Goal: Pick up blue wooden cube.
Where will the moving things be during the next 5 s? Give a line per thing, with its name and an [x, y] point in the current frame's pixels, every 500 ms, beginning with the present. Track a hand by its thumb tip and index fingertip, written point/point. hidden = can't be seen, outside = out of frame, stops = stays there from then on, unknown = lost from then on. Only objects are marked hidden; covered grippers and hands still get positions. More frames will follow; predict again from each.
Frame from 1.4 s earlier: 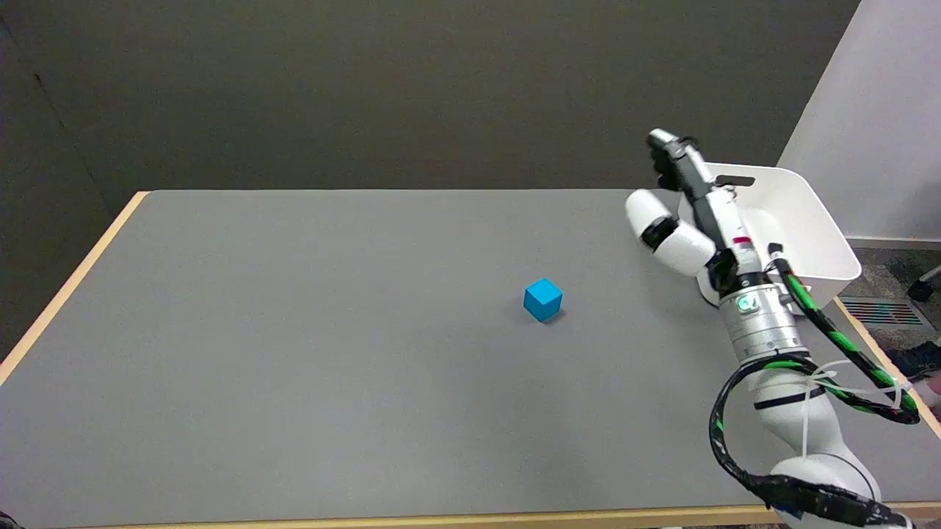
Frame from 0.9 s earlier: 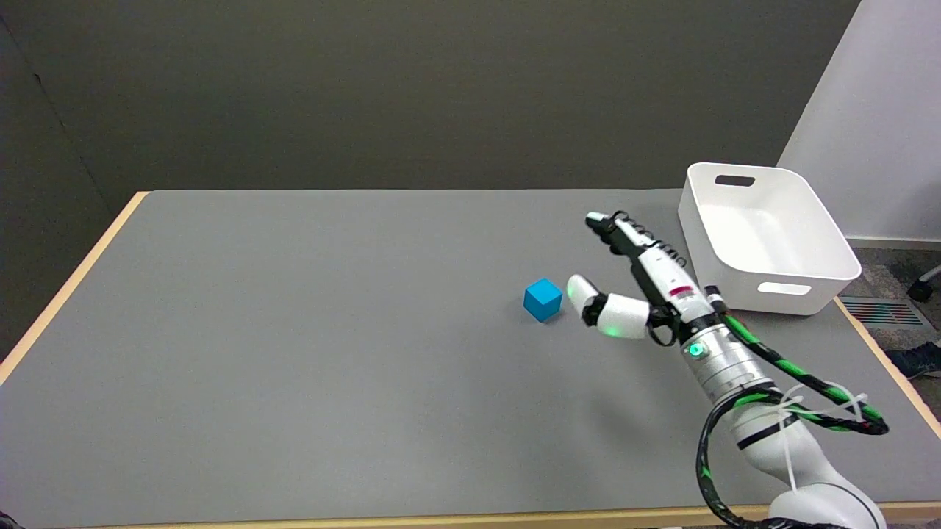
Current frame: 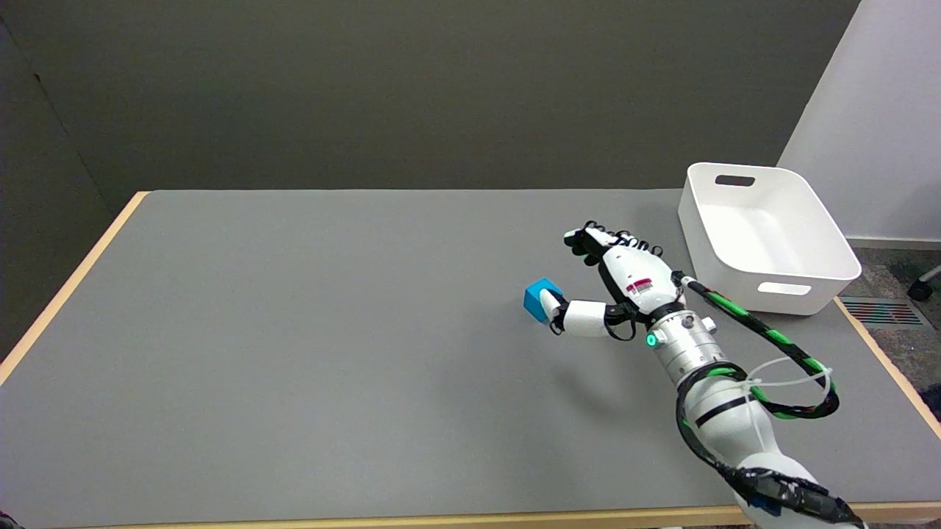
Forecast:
blue wooden cube: [543, 300] [543, 300] [543, 300] [543, 300] [543, 300] [543, 300] [543, 300] [545, 297] [545, 291] [546, 243] [547, 191]
white five-fingered robot hand: [544, 294]/[568, 240] [556, 290]/[588, 245] [544, 298]/[583, 256] [522, 310]/[567, 270] [500, 309]/[548, 268] [505, 295]/[553, 256] [509, 296]/[556, 261] [522, 304]/[551, 271] [527, 302]/[547, 270] [526, 255]/[546, 219] [525, 206]/[547, 166]

